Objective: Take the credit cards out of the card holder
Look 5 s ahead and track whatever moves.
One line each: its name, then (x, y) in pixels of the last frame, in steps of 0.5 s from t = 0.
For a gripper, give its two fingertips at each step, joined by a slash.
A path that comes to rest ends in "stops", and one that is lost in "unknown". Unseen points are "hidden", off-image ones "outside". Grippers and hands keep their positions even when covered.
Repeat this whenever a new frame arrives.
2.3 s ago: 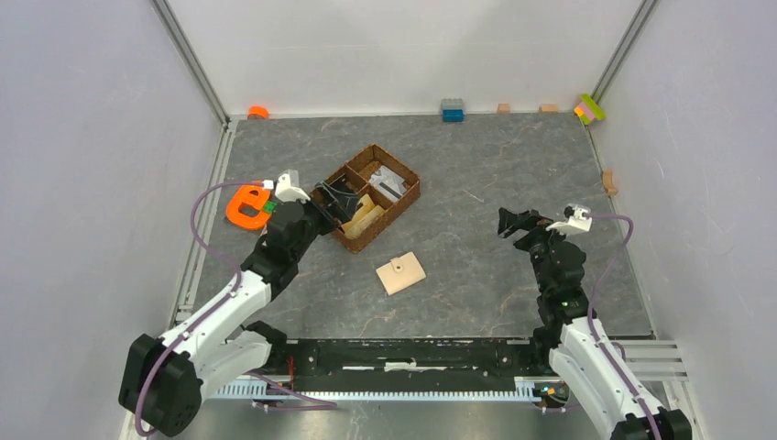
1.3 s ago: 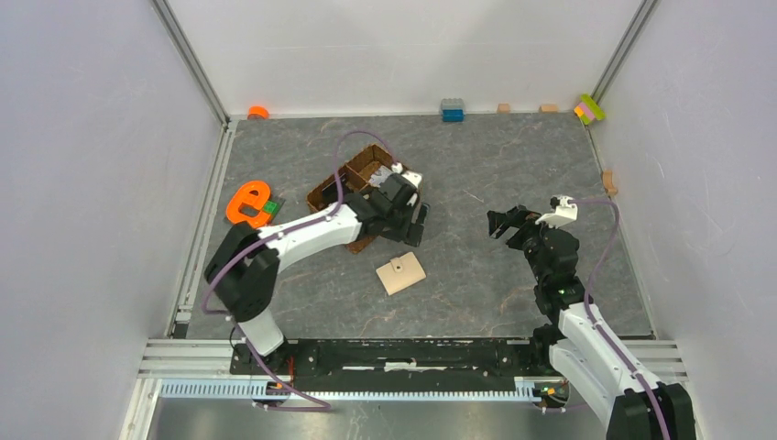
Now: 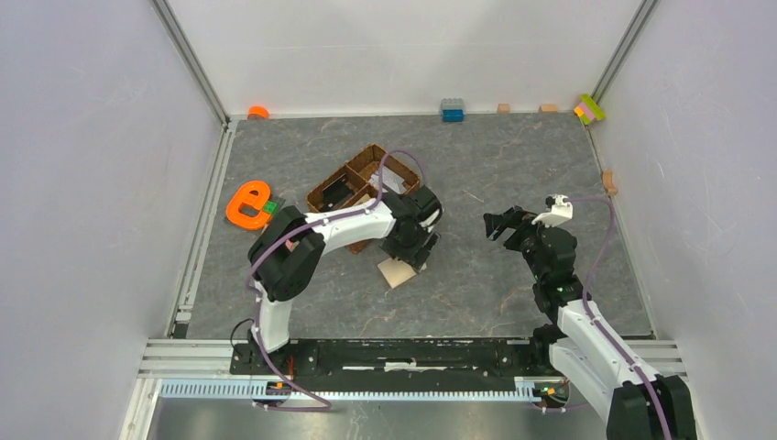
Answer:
robot's left gripper: (395, 257)/(416, 269) (392, 239)/(417, 249) (390, 240)/(408, 247) (392, 243)/(403, 248) (398, 245)/(398, 245) (396, 234)/(396, 234) (387, 240)/(402, 245) (388, 247)/(400, 250) (403, 248)/(403, 248) (397, 239)/(397, 239) (396, 242)/(409, 242)
robot's right gripper: (487, 214)/(514, 220) (474, 218)/(500, 222) (464, 222)/(487, 225) (462, 224)/(486, 226) (460, 223)/(483, 226) (446, 228)/(467, 227) (443, 228)/(464, 226) (443, 229)/(465, 227) (442, 230)/(463, 227) (430, 232)/(452, 227) (424, 237)/(445, 230)

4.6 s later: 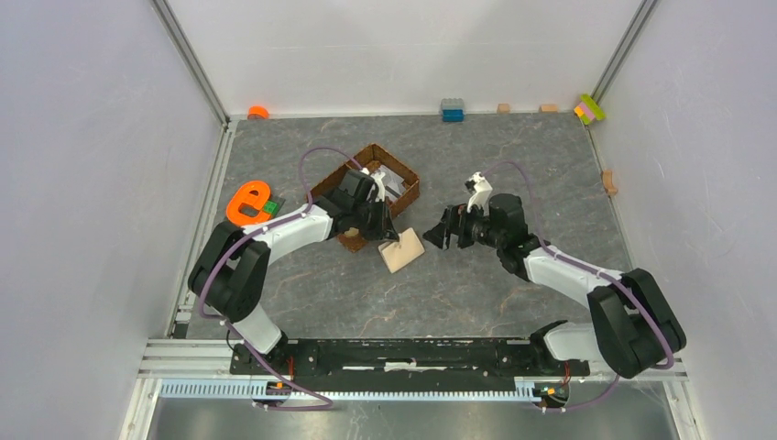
robot's left gripper: (398, 239)/(398, 239) (392, 243)/(406, 243) (391, 244)/(391, 244) (384, 253)/(384, 253) (379, 260)/(379, 260) (381, 258)/(381, 258) (391, 239)/(391, 239) (387, 244)/(387, 244) (392, 264)/(392, 264) (391, 254)/(391, 254) (387, 242)/(387, 242)
robot's right gripper: (425, 234)/(446, 228) (425, 236)/(444, 229) (421, 243)/(434, 238) (423, 243)/(424, 242) (430, 242)/(431, 241) (425, 246)/(426, 246) (433, 249)/(434, 248) (443, 231)/(443, 231) (429, 230)/(429, 230) (428, 248)/(428, 248) (418, 243)/(444, 232)

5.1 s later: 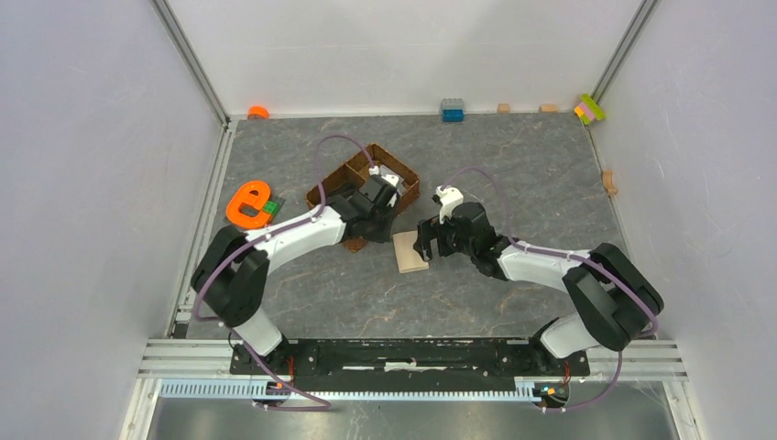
beige card holder: (412, 252) (412, 252) (420, 247) (427, 247) (429, 246) (430, 246) (428, 246) (427, 247) (421, 246) (417, 240) (412, 233)
robot's left gripper: (386, 237)/(386, 237) (384, 235)/(384, 235) (384, 230)/(405, 233) (402, 237)/(426, 239) (399, 243)/(420, 244) (402, 250)/(426, 251) (405, 251)/(429, 252) (406, 251)/(428, 252) (406, 247)/(411, 246) (412, 248)/(413, 248) (411, 235)/(412, 235)
robot's right gripper: (415, 245)/(441, 233) (428, 239)/(429, 239) (434, 231)/(434, 231) (439, 230)/(439, 230) (442, 228)/(442, 228) (441, 229)/(441, 229) (440, 230)/(440, 230) (440, 231)/(440, 231) (439, 233)/(447, 231) (430, 239)/(452, 236) (435, 235)/(459, 232)

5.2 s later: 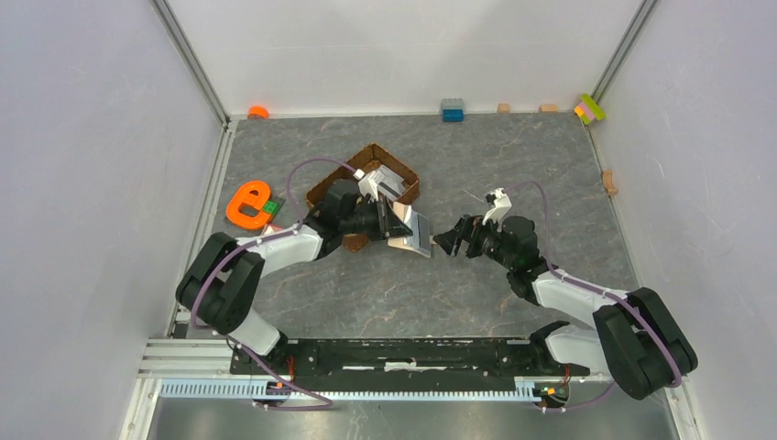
beige card holder: (410, 231) (412, 226) (414, 221) (419, 226) (424, 238) (428, 249) stops
robot's left gripper: (411, 233)/(412, 233) (413, 224)/(414, 224) (413, 222)/(414, 222) (416, 224)/(417, 224) (425, 225)/(425, 225) (418, 243)/(419, 242) (400, 248)/(421, 249) (402, 247)/(425, 251) (407, 248)/(414, 250) (410, 249)/(411, 249) (404, 245)/(421, 248)
robot's right gripper: (435, 236)/(457, 232) (434, 237)/(452, 230) (436, 233)/(448, 229) (433, 235)/(440, 234) (437, 234)/(449, 237) (446, 236)/(461, 239) (434, 239)/(440, 239) (423, 246)/(429, 245) (416, 238)/(421, 236) (432, 230)/(441, 228) (433, 242)/(441, 241)

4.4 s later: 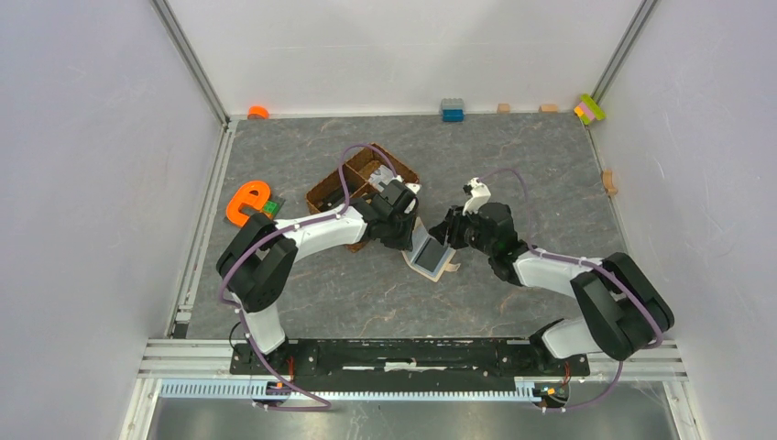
beige card holder: (429, 253) (427, 253) (424, 253) (415, 240) (405, 224) (405, 218) (407, 216) (410, 216) (417, 219) (422, 221) (424, 222)
robot's left gripper: (410, 249)/(410, 249) (404, 244)/(421, 247) (411, 249)/(411, 249) (401, 235)/(401, 235) (398, 225)/(398, 225) (399, 221)/(399, 221) (403, 221)/(403, 221) (404, 221)/(404, 221) (412, 226)/(412, 226) stops
robot's right gripper: (431, 230)/(439, 228) (433, 243)/(442, 241) (431, 241)/(441, 239) (438, 236)/(459, 233) (439, 229)/(461, 222) (438, 234)/(454, 222) (434, 239)/(444, 225) (429, 242)/(440, 230) stops

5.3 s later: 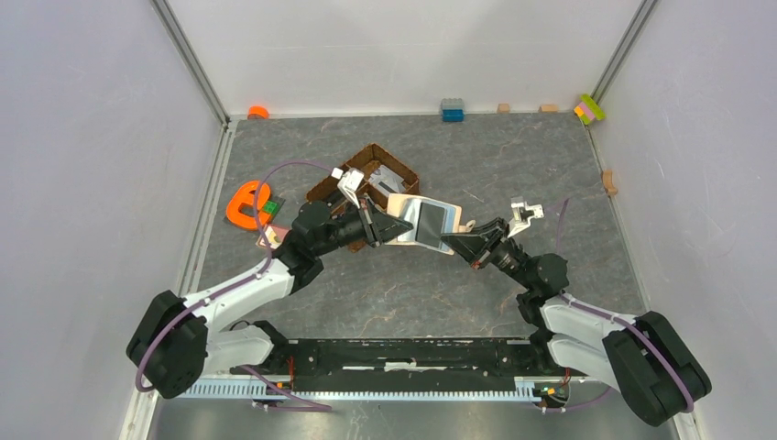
robot's left gripper: (412, 225)/(412, 225) (390, 227)/(401, 225) (369, 215)/(385, 212) (406, 229)/(415, 230) (415, 233)/(419, 233) (409, 227)/(411, 227) (393, 225)/(396, 224) (381, 222)/(382, 221) (409, 228)/(410, 228) (411, 223)/(411, 223) (413, 219)/(414, 219)

